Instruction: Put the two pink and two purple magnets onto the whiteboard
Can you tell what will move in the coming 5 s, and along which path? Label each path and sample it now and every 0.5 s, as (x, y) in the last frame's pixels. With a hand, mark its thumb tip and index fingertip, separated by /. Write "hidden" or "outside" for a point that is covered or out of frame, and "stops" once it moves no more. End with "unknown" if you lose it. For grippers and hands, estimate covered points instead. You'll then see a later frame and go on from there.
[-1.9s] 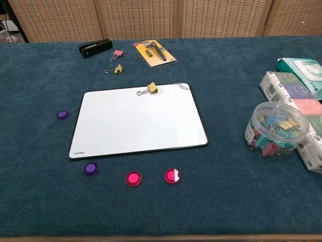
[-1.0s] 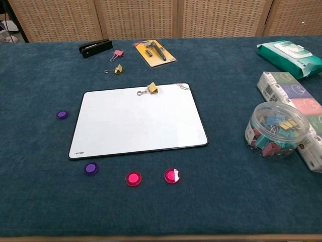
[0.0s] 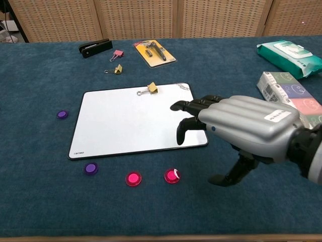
pink round magnet: (172, 176) (172, 176) (172, 176) (172, 176) (172, 176) (173, 175) (173, 170) (168, 145) (176, 117) (176, 120) (173, 123)
right robot hand: (210, 179)/(180, 143) (201, 189)/(176, 157) (190, 189)/(171, 160) (183, 188)/(168, 163) (178, 188)/(165, 167) (176, 187)/(165, 170) (174, 179)/(166, 166) (170, 153)/(161, 141) (177, 124)/(170, 113) (177, 127)/(170, 118) (178, 116)/(164, 102)

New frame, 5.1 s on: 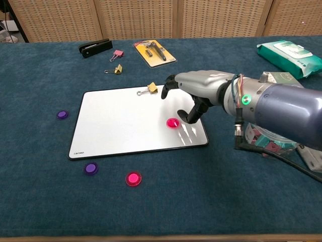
pink round magnet: (133, 178) (133, 178) (133, 178) (133, 178) (133, 178) (133, 178) (133, 178) (133, 178) (133, 177) (131, 169) (135, 140)
left robot hand: outside outside outside (43, 167)/(88, 126) (105, 188)/(137, 160) (120, 189)/(145, 168) (125, 189)/(147, 169) (127, 189)/(146, 172) (130, 187)/(142, 174) (128, 179)/(141, 166) (133, 149)/(143, 137)
right robot hand: (179, 112)/(163, 98) (240, 103)/(210, 45) outside outside outside outside outside outside outside outside outside

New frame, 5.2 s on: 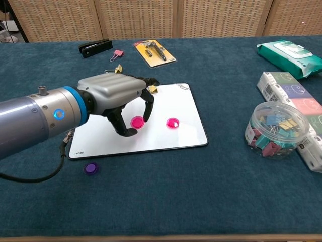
pink round magnet: (137, 123) (146, 120) (147, 123) (145, 125) stops
purple round magnet: hidden hidden hidden hidden (62, 114) (62, 114) (62, 114) (63, 114) (63, 114) (63, 113) (81, 102)
left robot hand: (136, 131)/(145, 120) (144, 129)/(152, 118) (145, 131)/(153, 119) (130, 123)/(140, 110) (97, 100)/(109, 84) (50, 104)/(61, 90) (53, 119)/(63, 107) (60, 119)/(69, 109) (60, 119)/(68, 110) (60, 119)/(68, 109) (79, 109)/(86, 99)

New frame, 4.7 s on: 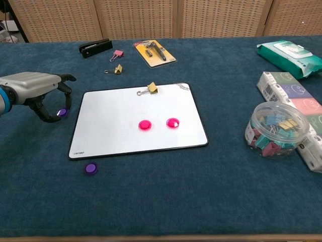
purple round magnet: (62, 112) (94, 96) (112, 100) (121, 105) (122, 107) stops
left robot hand: (60, 118)/(68, 108) (91, 102)/(99, 92) (109, 106)/(116, 97) (117, 109)/(125, 99) (114, 107)/(126, 90) (91, 125)/(111, 106) (67, 169)/(97, 149) (75, 177)/(105, 156) (79, 178)/(107, 160) (83, 177)/(108, 162) (84, 177)/(105, 165)

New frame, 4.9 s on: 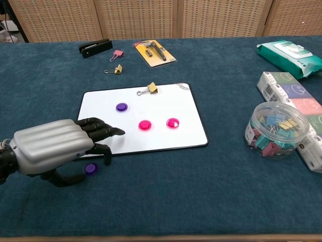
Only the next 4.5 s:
purple round magnet: (91, 168) (88, 170) (86, 158) (84, 138) (80, 103) (87, 102) (92, 104) (96, 106) stops
left robot hand: (84, 177)/(107, 164) (81, 177)/(97, 168) (81, 166)/(96, 157) (80, 146)/(93, 137) (78, 109)/(88, 100) (85, 108)/(94, 100) (90, 110)/(98, 102) (93, 112)/(102, 104) (93, 113)/(102, 105) (91, 108)/(104, 95)

